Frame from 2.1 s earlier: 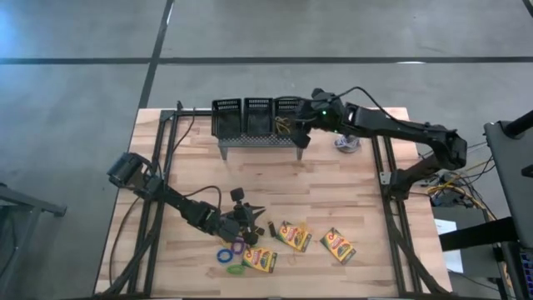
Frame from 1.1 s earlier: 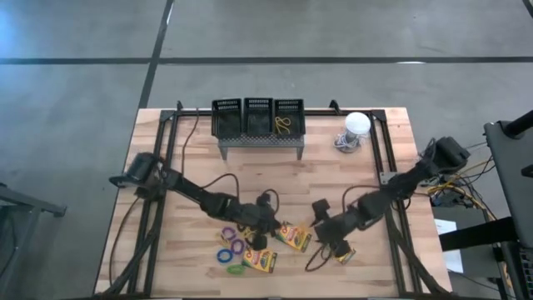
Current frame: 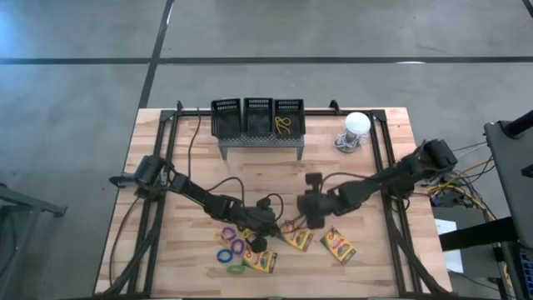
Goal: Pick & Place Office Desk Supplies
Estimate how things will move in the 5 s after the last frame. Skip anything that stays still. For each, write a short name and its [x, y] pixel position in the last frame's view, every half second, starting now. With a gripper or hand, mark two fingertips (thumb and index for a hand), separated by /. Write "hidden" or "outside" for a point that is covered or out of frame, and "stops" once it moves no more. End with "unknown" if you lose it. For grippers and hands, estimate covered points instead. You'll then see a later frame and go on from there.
yellow crayon box: [296, 237] [296, 237] [294, 236] [291, 234] [289, 233] [288, 232] [286, 231] [281, 229] stops
robot's left gripper: [279, 230]/[279, 232] [279, 230]/[279, 232] [284, 228]/[284, 230] [282, 227]/[282, 228] [282, 227]/[282, 227] [281, 226]/[281, 226] [270, 229]/[270, 229] [269, 227]/[269, 227] [270, 226]/[270, 227] [272, 224]/[272, 224] [274, 223]/[274, 223]
robot's right gripper: [300, 199]/[300, 199] [295, 199]/[296, 194] [313, 240]/[308, 230] [308, 239]/[303, 230] [300, 232]/[296, 223] [298, 232]/[295, 222] [306, 240]/[302, 231] [297, 231]/[294, 221] [291, 225]/[288, 214] [286, 226]/[283, 216] [288, 231]/[282, 219]

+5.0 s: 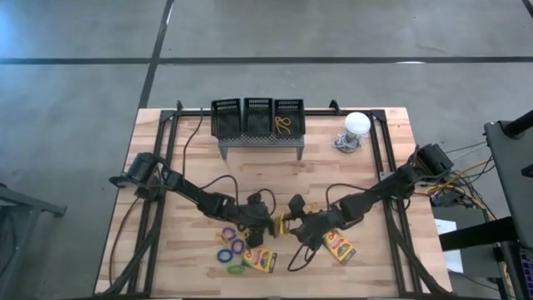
yellow crayon box: [281, 225] [282, 226] [283, 222] [284, 221] [284, 221] [285, 221] [284, 219] [284, 217] [281, 212] [282, 203] [277, 208]
robot's left gripper: [274, 223]/[274, 224] [273, 223]/[273, 223] [268, 209]/[268, 209] [273, 197]/[272, 205] [280, 210]/[276, 221] [278, 203]/[277, 212] [281, 210]/[279, 218] [282, 210]/[280, 217] [280, 200]/[279, 209] [270, 196]/[269, 204] [273, 200]/[270, 213]
robot's right gripper: [288, 231]/[282, 220] [288, 232]/[281, 220] [286, 229]/[280, 218] [286, 228]/[280, 218] [304, 229]/[298, 216] [300, 232]/[294, 220] [294, 222]/[290, 212] [293, 218]/[290, 211] [289, 210]/[288, 209] [287, 203]/[286, 203] [280, 209]/[279, 209]

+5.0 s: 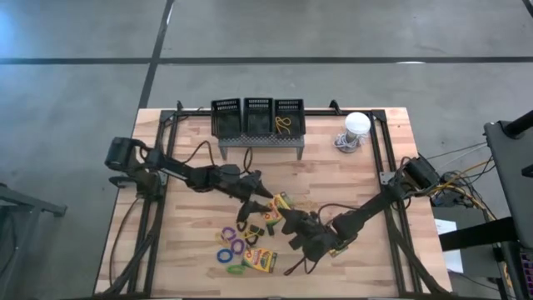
yellow crayon box: [277, 208] [275, 211] [275, 212] [274, 193] [269, 199] [268, 202] [266, 202] [258, 141] [258, 108] [257, 104] [256, 103]
human hand: outside outside outside outside outside outside outside outside [296, 298]/[289, 288] [294, 296]/[288, 282] [292, 292]/[286, 274]
robot's left gripper: [273, 200]/[270, 213] [273, 209]/[269, 218] [272, 213]/[271, 215] [271, 194]/[271, 196] [265, 203]/[265, 205] [266, 201]/[266, 204] [264, 198]/[264, 206] [247, 192]/[249, 203] stops
robot's right gripper: [280, 209]/[279, 209] [278, 211]/[278, 211] [277, 210]/[274, 211] [290, 226]/[286, 217] [286, 211]/[285, 197] [272, 209]/[271, 195] [270, 205]/[269, 204] [263, 139]/[263, 137] [260, 104]/[260, 102] [261, 107]/[261, 105] [259, 100]/[260, 92]

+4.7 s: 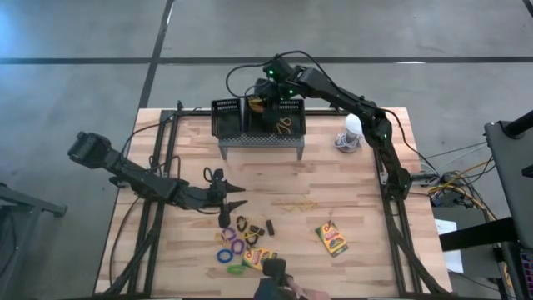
purple hair tie: [228, 233] [228, 233] [228, 233] [228, 233] [228, 233] [228, 233] hidden [228, 233] [229, 233] [232, 221] [233, 193]
robot's left gripper: [246, 191]/[247, 201] [245, 191]/[247, 201] [245, 191]/[247, 202] [245, 192]/[247, 203] [268, 202]/[269, 212] [265, 198]/[268, 207] [231, 227]/[233, 236] [228, 221]/[230, 230] [229, 224]/[230, 231] [235, 225]/[236, 226] [227, 156]/[228, 158]
robot's right gripper: [259, 105]/[259, 101] [256, 98]/[258, 89] [253, 98]/[254, 89] [278, 142]/[278, 138] [306, 198]/[306, 195] [296, 205]/[294, 196] [282, 203]/[280, 195] [283, 201]/[282, 194] stops

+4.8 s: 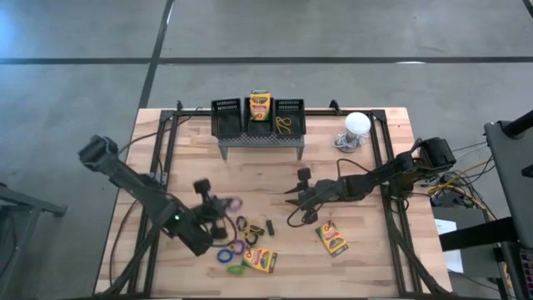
purple hair tie: [234, 204] [231, 175] [228, 146] [226, 118] [230, 115] stops
yellow rubber band: [289, 207] [289, 207] [289, 207] [289, 207] [289, 207] [289, 207] [289, 207] [288, 207] [287, 208] [272, 192] [279, 143]
robot's left gripper: [232, 194]/[233, 195] [218, 114]/[219, 114] [219, 104]/[225, 108] [198, 112]/[202, 115] [213, 114]/[214, 114] [205, 116]/[206, 116] [233, 189]/[233, 189] [246, 205]/[247, 206] [261, 205]/[261, 205] stops
robot's right gripper: [285, 200]/[284, 194] [283, 198]/[282, 192] [283, 198]/[282, 192] [284, 198]/[283, 192] [284, 198]/[283, 192] [283, 199]/[282, 193] [279, 211]/[278, 205] [289, 210]/[287, 201] [288, 210]/[287, 207] [273, 189]/[273, 189] [285, 137]/[285, 137]

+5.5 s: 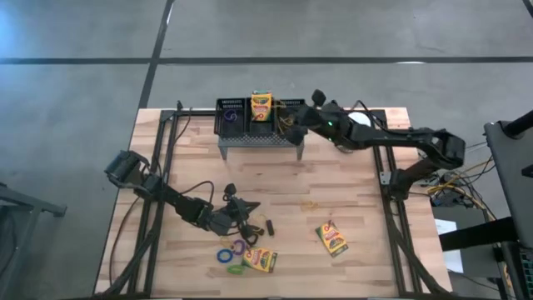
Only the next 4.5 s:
black hair tie: [270, 227] [270, 227] [270, 227] [270, 227] [270, 227] [269, 227] [266, 225] [268, 215] [270, 205] [272, 195]
yellow rubber band: [277, 106] [282, 114] [287, 123] stops
robot's left gripper: [260, 203]/[260, 204] [260, 203]/[260, 204] [260, 203]/[260, 204] [261, 203]/[261, 204] [261, 203]/[261, 203] [260, 203]/[260, 203] [260, 204]/[260, 204] [264, 194]/[268, 203] [273, 197]/[276, 208] [272, 199]/[273, 199]
robot's right gripper: [286, 108]/[286, 108] [290, 111]/[292, 108] [296, 153]/[297, 148] [308, 192]/[308, 185] [287, 219]/[283, 208] [270, 230]/[267, 221] [267, 220]/[267, 220] [276, 191]/[276, 191] stops

